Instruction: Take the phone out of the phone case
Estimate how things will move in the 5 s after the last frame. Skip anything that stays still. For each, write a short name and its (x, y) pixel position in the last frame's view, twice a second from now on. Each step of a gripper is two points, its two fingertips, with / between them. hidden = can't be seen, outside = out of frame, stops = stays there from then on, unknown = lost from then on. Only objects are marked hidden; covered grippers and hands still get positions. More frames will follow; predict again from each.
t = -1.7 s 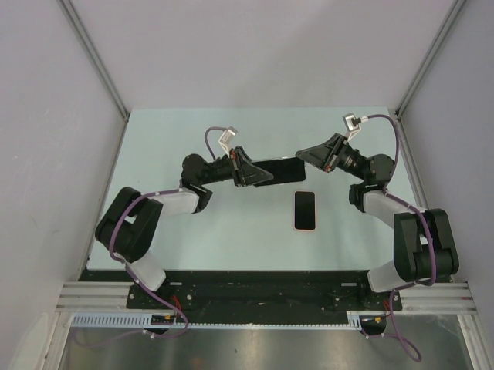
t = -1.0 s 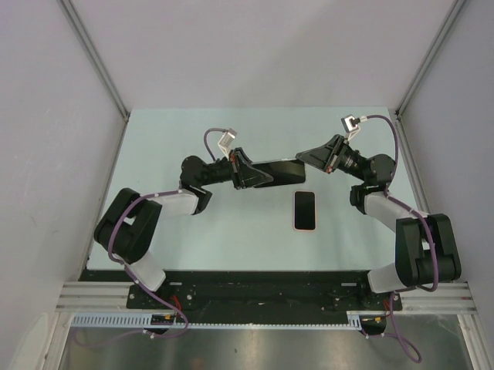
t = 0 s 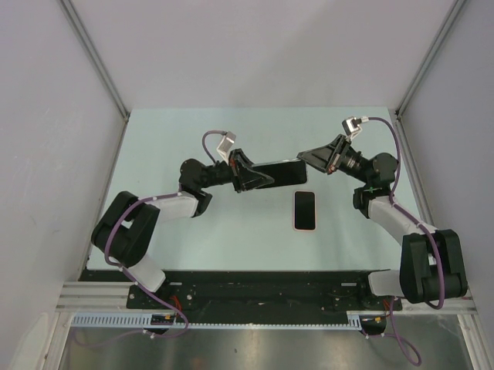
black phone in clear case: (279, 174) (280, 176) (280, 177) (275, 184) (265, 178) (262, 177) (261, 175) (264, 176) (267, 177) (272, 181) (275, 186)
robot's left gripper: (274, 178)/(274, 180) (274, 179)/(274, 181) (275, 180)/(275, 182) (270, 182)/(270, 184) (261, 180)/(261, 181) (256, 178)/(257, 180) (253, 178)/(254, 180) (257, 179)/(258, 181) (260, 178)/(261, 180) (265, 183)/(265, 185) (269, 189)/(269, 190)
robot's right gripper: (299, 154)/(299, 154) (299, 153)/(299, 153) (301, 152)/(301, 153) (313, 147)/(312, 142) (301, 151)/(308, 142) (303, 180)/(310, 167) (303, 200)/(307, 179) (301, 208)/(303, 188) (300, 212)/(302, 192) (297, 216)/(297, 199) (294, 216)/(294, 199)

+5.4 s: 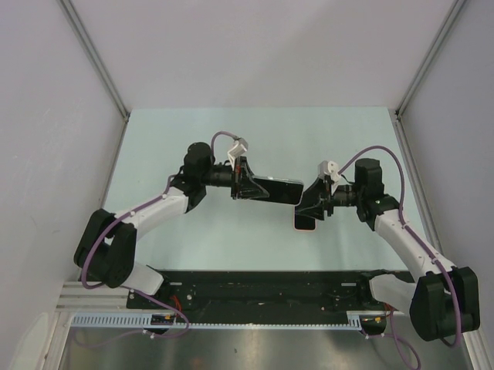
black phone in clear case: (277, 190) (278, 192) (279, 194) (279, 195) (279, 196) (279, 198) (280, 198) (281, 203) (284, 214) (285, 211) (283, 203)
robot's left gripper: (269, 192)/(270, 194) (270, 194)/(270, 196) (270, 195)/(270, 197) (271, 195)/(270, 197) (271, 197)/(271, 199) (271, 198)/(271, 200) (272, 198)/(272, 200) (274, 205)/(273, 207) (274, 208)/(273, 210) (278, 215)/(278, 217) (274, 199)/(274, 201)
robot's right gripper: (295, 211)/(295, 199) (296, 209)/(296, 202) (296, 212)/(296, 204) (296, 211)/(295, 206) (295, 213)/(295, 209) (295, 213)/(295, 209) (295, 212)/(295, 208) (296, 221)/(296, 217) (296, 223)/(296, 220) (298, 222)/(297, 211) (297, 222)/(296, 211)

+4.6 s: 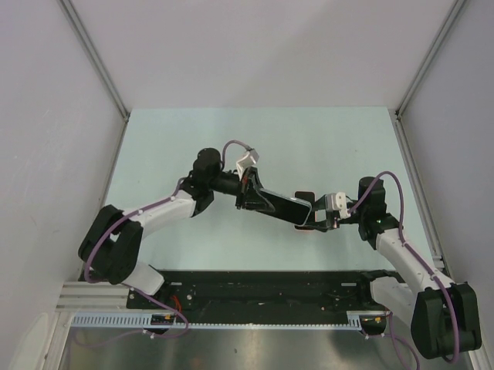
black phone in clear case: (285, 207) (283, 201) (282, 199) (282, 202) (283, 204) (283, 207) (284, 208) (285, 210) (287, 214) (284, 227) (280, 216)
robot's left gripper: (276, 206)/(275, 208) (274, 199)/(274, 201) (274, 197)/(274, 200) (274, 201)/(274, 204) (274, 206)/(273, 208) (275, 209)/(274, 211) (276, 211)/(275, 213) (276, 213)/(276, 215) (278, 216)/(277, 218) (278, 245)/(276, 247) (269, 205)/(269, 207)
robot's right gripper: (298, 223)/(297, 211) (296, 217)/(296, 206) (296, 217)/(295, 209) (296, 219)/(296, 214) (296, 220)/(295, 216) (297, 223)/(296, 219) (297, 226)/(296, 222) (297, 227)/(296, 222) (298, 231)/(298, 227) (299, 216)/(299, 215) (299, 221)/(299, 209)

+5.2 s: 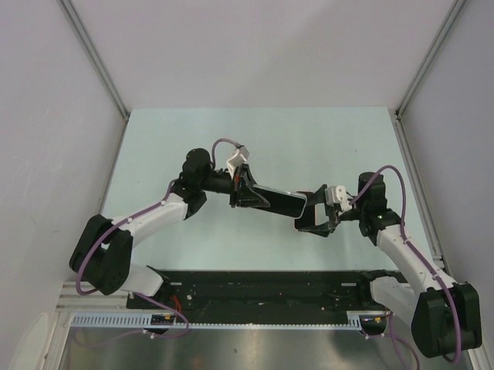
black phone in clear case: (279, 201) (281, 196) (281, 197) (282, 201) (283, 204) (284, 208) (285, 212) (282, 209) (279, 208) (277, 203) (276, 197)
robot's left gripper: (271, 201)/(271, 204) (273, 195)/(273, 198) (273, 197)/(273, 199) (274, 202)/(273, 204) (274, 206)/(274, 208) (275, 210)/(274, 212) (276, 214)/(275, 216) (275, 211)/(274, 213) (268, 209)/(268, 211) (268, 201)/(268, 203) (265, 187)/(265, 189)
robot's right gripper: (298, 229)/(296, 206) (293, 216)/(292, 207) (293, 214)/(292, 210) (294, 218)/(294, 214) (295, 220)/(294, 216) (295, 224)/(294, 220) (295, 222)/(295, 218) (297, 223)/(295, 213) (300, 211)/(300, 196) (301, 203)/(302, 188) (302, 202)/(303, 187)

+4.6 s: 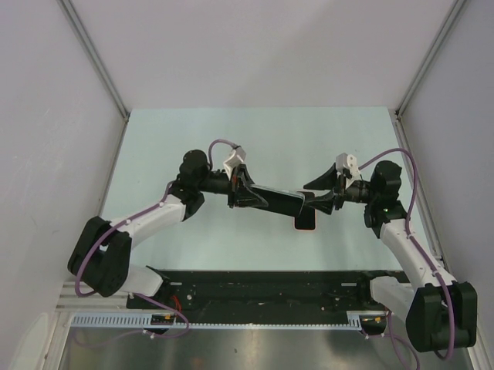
black phone in clear case: (277, 200) (276, 196) (275, 191) (273, 187) (273, 186) (274, 185) (274, 185) (275, 186) (276, 189) (277, 193) (278, 195)
robot's left gripper: (268, 199)/(268, 202) (264, 185)/(265, 187) (266, 188)/(266, 190) (266, 188)/(266, 190) (266, 187)/(266, 189) (266, 186)/(266, 188) (267, 187)/(267, 189) (268, 188)/(268, 190) (269, 190)/(269, 192) (269, 194)/(269, 196) (271, 196)/(271, 198)
robot's right gripper: (302, 201)/(303, 187) (302, 201)/(303, 186) (301, 187)/(304, 174) (300, 187)/(304, 174) (301, 186)/(304, 173) (301, 186)/(305, 174) (300, 187)/(304, 174) (299, 187)/(303, 174) (295, 192)/(296, 180) (290, 197)/(290, 186) (286, 200)/(285, 191)

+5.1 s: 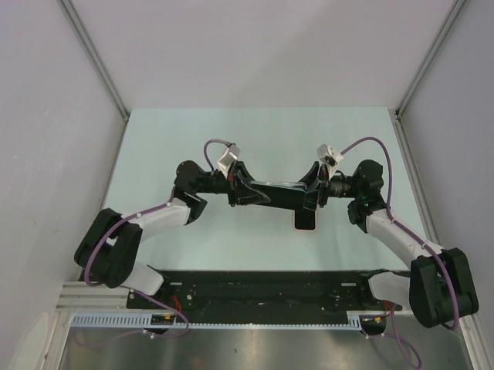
robot's left gripper: (271, 196)/(271, 198) (273, 195)/(273, 197) (274, 192)/(273, 197) (274, 183)/(273, 199) (258, 164)/(260, 186) (244, 159)/(254, 183) (249, 169)/(259, 196) (260, 176)/(267, 205) (274, 188)/(278, 217) (279, 189)/(282, 218) (280, 189)/(283, 218)
robot's right gripper: (285, 200)/(285, 192) (285, 198)/(285, 197) (285, 199)/(285, 197) (285, 199)/(285, 198) (287, 198)/(287, 196) (287, 199)/(287, 198) (286, 202)/(287, 201) (285, 205)/(286, 204) stops

